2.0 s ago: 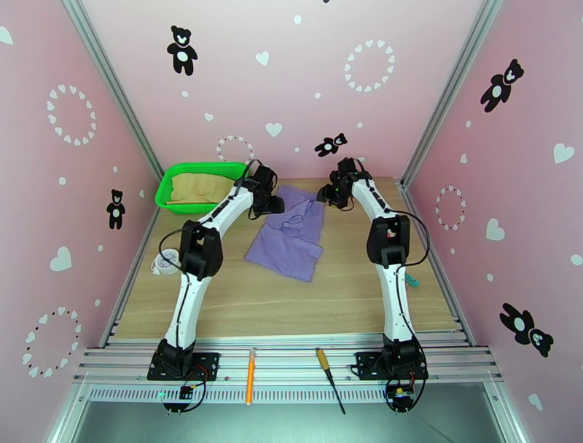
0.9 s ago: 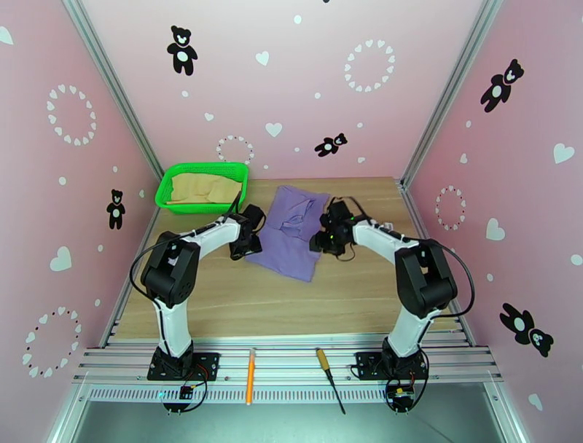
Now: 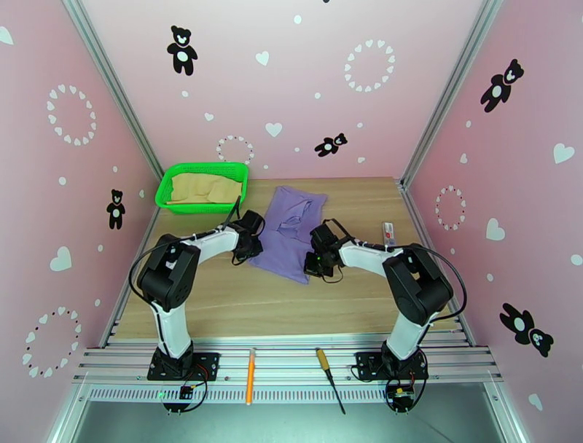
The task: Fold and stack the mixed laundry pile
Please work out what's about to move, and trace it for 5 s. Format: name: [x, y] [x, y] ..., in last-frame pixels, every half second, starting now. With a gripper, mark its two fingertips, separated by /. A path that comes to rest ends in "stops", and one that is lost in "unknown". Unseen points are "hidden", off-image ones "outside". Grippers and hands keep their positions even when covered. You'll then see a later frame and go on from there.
purple T-shirt: [290, 236] [293, 251] [296, 259] [296, 259] [296, 259] [296, 259] [296, 259] [296, 258] [297, 266] [298, 274] [298, 278]
left gripper: [255, 253]/[256, 251] [264, 282]/[265, 279] [266, 293]/[267, 281] [270, 233]/[269, 221] [276, 214]/[276, 203] [273, 212]/[273, 204] [271, 211]/[271, 207] [271, 210]/[271, 206] [272, 232]/[272, 228] [272, 255]/[272, 251] [277, 269]/[277, 265]
right gripper: [309, 273]/[310, 269] [322, 282]/[322, 278] [324, 283]/[324, 271] [318, 227]/[321, 215] [317, 211]/[320, 201] [315, 209]/[317, 202] [316, 208]/[317, 204] [319, 207]/[319, 203] [320, 232]/[320, 228] [326, 256]/[326, 253] [328, 273]/[328, 269]

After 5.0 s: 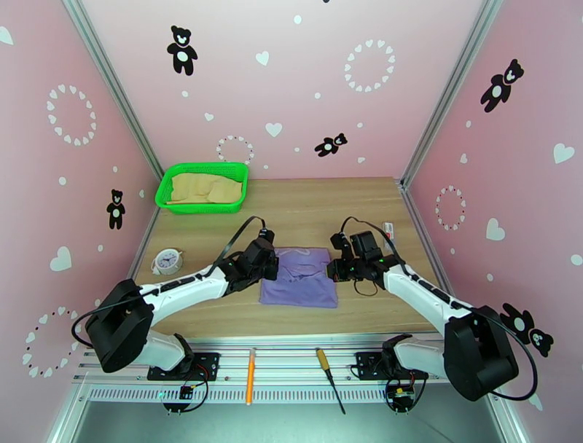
purple T-shirt: [298, 278] [298, 278] [298, 278] [298, 278] [298, 278] [298, 278] [298, 278] [298, 279] [298, 280] [293, 273] [284, 259]
left gripper: [277, 269]/[277, 265] [272, 278]/[272, 274] [281, 266]/[281, 263] [282, 273]/[282, 269] [271, 291]/[272, 287] [256, 290]/[258, 280] [241, 288]/[243, 272] [249, 290]/[251, 275] [265, 292]/[266, 281] [276, 286]/[276, 276] [285, 275]/[284, 262]
right gripper: [328, 273]/[328, 269] [324, 283]/[324, 280] [319, 266]/[319, 263] [322, 278]/[322, 274] [322, 300]/[322, 295] [302, 299]/[301, 294] [282, 299]/[279, 293] [294, 293]/[292, 285] [316, 285]/[316, 276] [316, 266]/[317, 256] [300, 235]/[302, 225]

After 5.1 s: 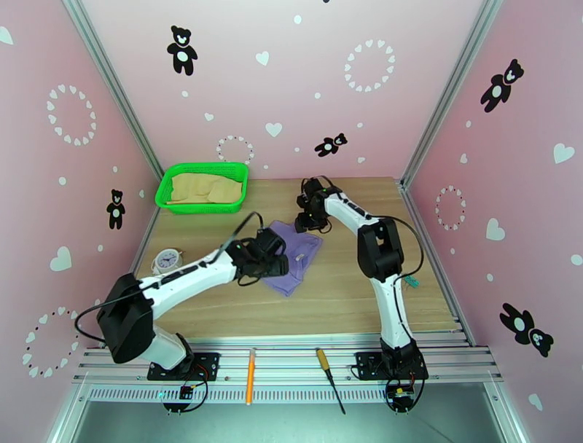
purple T-shirt: [283, 257] [282, 257] [281, 256] [286, 251] [291, 246] [294, 242] [293, 245] [286, 232] [280, 217] [274, 204] [273, 201]
left gripper: [286, 273]/[285, 260] [274, 266]/[274, 254] [265, 261]/[267, 250] [287, 269]/[288, 260] [309, 278]/[310, 270] [324, 273]/[324, 260] [278, 245]/[277, 233] [269, 233]/[269, 224] [263, 222]/[264, 216] [258, 212]/[259, 209] [256, 209]/[257, 203]
right gripper: [298, 232]/[300, 221] [298, 240]/[301, 230] [300, 245]/[303, 235] [307, 228]/[311, 217] [315, 211]/[319, 198] [327, 256]/[331, 242] [313, 261]/[317, 250] [305, 245]/[309, 236] [298, 227]/[300, 221] [292, 211]/[293, 207] [290, 206]/[292, 201]

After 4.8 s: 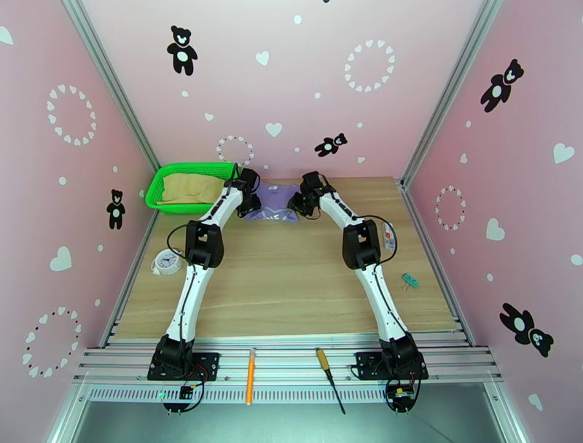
yellow cloth: [195, 189] [193, 189] [193, 189] [193, 189] [193, 189] [200, 197] [217, 215] [234, 232] [260, 261] stops
left gripper: [252, 211]/[254, 208] [263, 204]/[262, 192] [264, 170]/[261, 157] [243, 183]/[241, 171] [222, 195]/[222, 185] [214, 203]/[214, 194] [222, 206]/[221, 199] [230, 208]/[229, 203] [303, 253]/[302, 242] [282, 236]/[280, 222] [263, 270]/[262, 256]
right gripper: [290, 209]/[291, 205] [291, 201]/[294, 192] [312, 201]/[317, 190] [314, 221]/[318, 209] [315, 240]/[318, 227] [318, 252]/[321, 239] [324, 256]/[326, 242] [330, 261]/[332, 246] [326, 267]/[328, 251] [311, 266]/[310, 254] [310, 267]/[305, 257]

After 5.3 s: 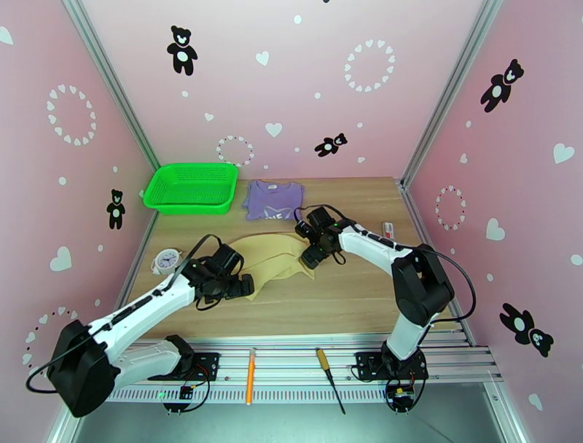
yellow cloth: [262, 261] [262, 261] [262, 261] [262, 261] [263, 262] [263, 263] [263, 263] [264, 263] [268, 261] [266, 240] [267, 239]
left gripper: [252, 293]/[251, 278] [262, 276]/[261, 263] [263, 276]/[263, 263] [261, 276]/[261, 266] [250, 278]/[250, 273] [255, 282]/[254, 270] [261, 284]/[260, 272] [257, 280]/[257, 274] [248, 264]/[248, 260] [228, 227]/[227, 222] [218, 211]/[217, 206]
right gripper: [311, 267]/[303, 258] [311, 262]/[303, 253] [311, 260]/[306, 255] [311, 260]/[307, 256] [311, 259]/[308, 255] [312, 259]/[308, 255] [312, 259]/[309, 255] [312, 259]/[309, 255] [314, 253]/[310, 249] [323, 232]/[320, 228] [325, 228]/[323, 224]

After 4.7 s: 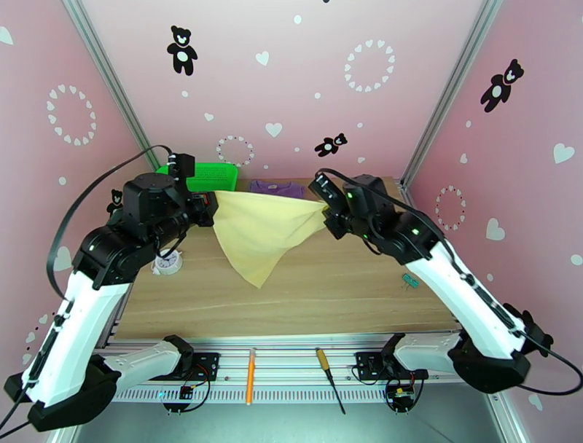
yellow cloth: [264, 227] [268, 247] [275, 259] [282, 252] [285, 239] [281, 216] [271, 215] [269, 234] [277, 197] [272, 197] [264, 241]
left gripper: [217, 209]/[216, 203] [219, 213]/[218, 208] [231, 213]/[231, 209] [247, 205]/[247, 201] [244, 191]/[244, 187] [241, 175]/[241, 171] [231, 199]/[231, 194] [221, 218]/[220, 213] [226, 158]/[225, 154] [217, 173]/[217, 169] [212, 246]/[211, 241]
right gripper: [329, 221]/[326, 217] [323, 233]/[320, 229] [317, 235]/[314, 232] [314, 224]/[311, 220] [317, 210]/[315, 206] [321, 196]/[319, 193] [321, 221]/[318, 218] [318, 227]/[315, 224] [318, 174]/[315, 170] [321, 186]/[318, 181] [314, 246]/[312, 241]

